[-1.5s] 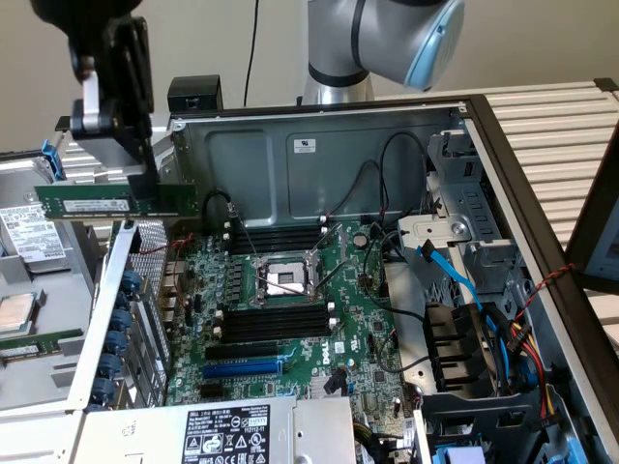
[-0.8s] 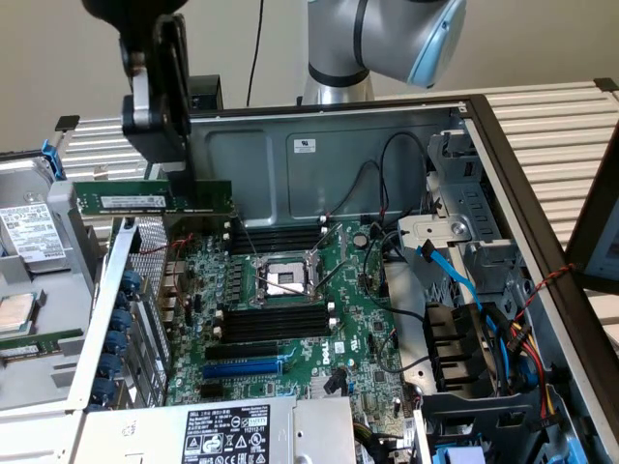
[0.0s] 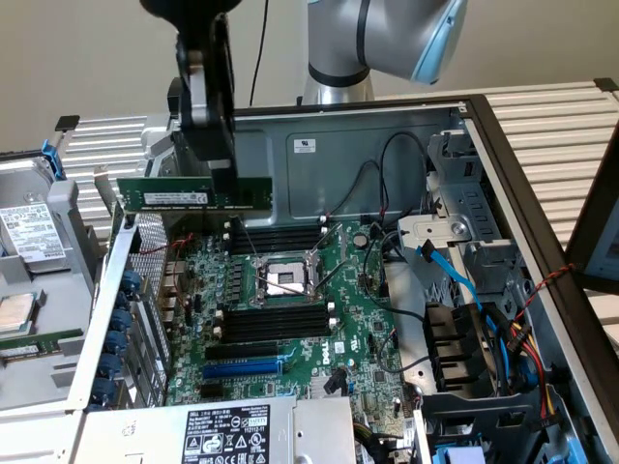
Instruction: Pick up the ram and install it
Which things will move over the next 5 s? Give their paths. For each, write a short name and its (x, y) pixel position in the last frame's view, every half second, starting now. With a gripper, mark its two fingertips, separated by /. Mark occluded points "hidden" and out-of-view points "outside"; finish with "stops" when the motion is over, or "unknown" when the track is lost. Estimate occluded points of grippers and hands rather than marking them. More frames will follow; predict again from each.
green RAM stick: (195, 194) (222, 199) (248, 203) (263, 200) (267, 192) (268, 192) (268, 191) (268, 191) (268, 196) (269, 204) (270, 210)
black two-finger gripper: (225, 194)/(227, 188) (252, 198)/(253, 191) (278, 202)/(278, 195) (292, 199)/(292, 192) (295, 191)/(295, 186) (296, 191)/(296, 185) (296, 190)/(296, 185) (296, 190)/(296, 185) (296, 195)/(296, 189) (296, 203)/(296, 197) (297, 209)/(297, 203)

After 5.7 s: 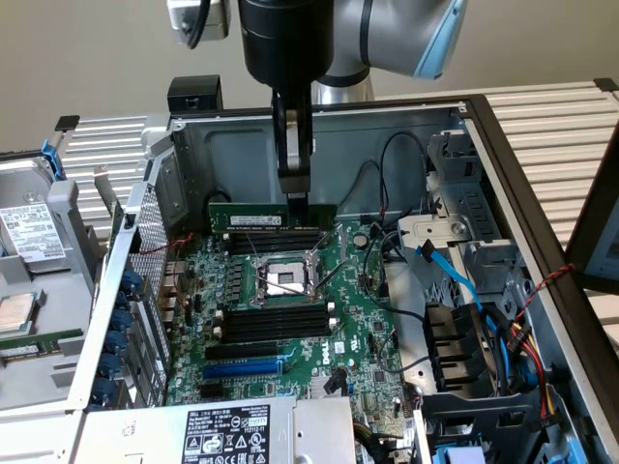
green RAM stick: (273, 218) (273, 221) (274, 225) (274, 231) (273, 236) (271, 241) (270, 247) (270, 254) (270, 262) (271, 272) (273, 282)
black two-finger gripper: (299, 217)/(299, 211) (299, 221)/(299, 215) (299, 225)/(299, 219) (297, 230)/(297, 224) (296, 235)/(296, 229) (293, 240)/(293, 234) (293, 246)/(293, 240) (292, 253)/(292, 247) (291, 260)/(291, 255) (292, 271)/(292, 265) (293, 281)/(293, 276)

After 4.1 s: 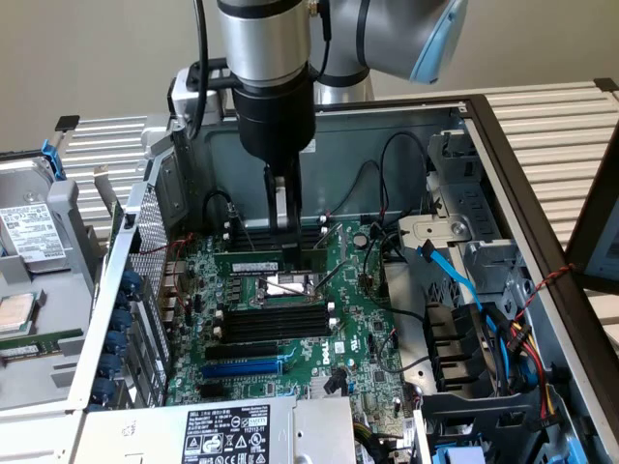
green RAM stick: (270, 263) (272, 274) (273, 285) (275, 295) (276, 304) (277, 308) (277, 308) (277, 311) stops
black two-finger gripper: (291, 262)/(291, 256) (292, 273)/(292, 267) (293, 284)/(293, 278) (295, 294)/(295, 289) (295, 303)/(295, 297) (296, 307)/(296, 301) (296, 307)/(296, 302) (296, 310)/(296, 305) stops

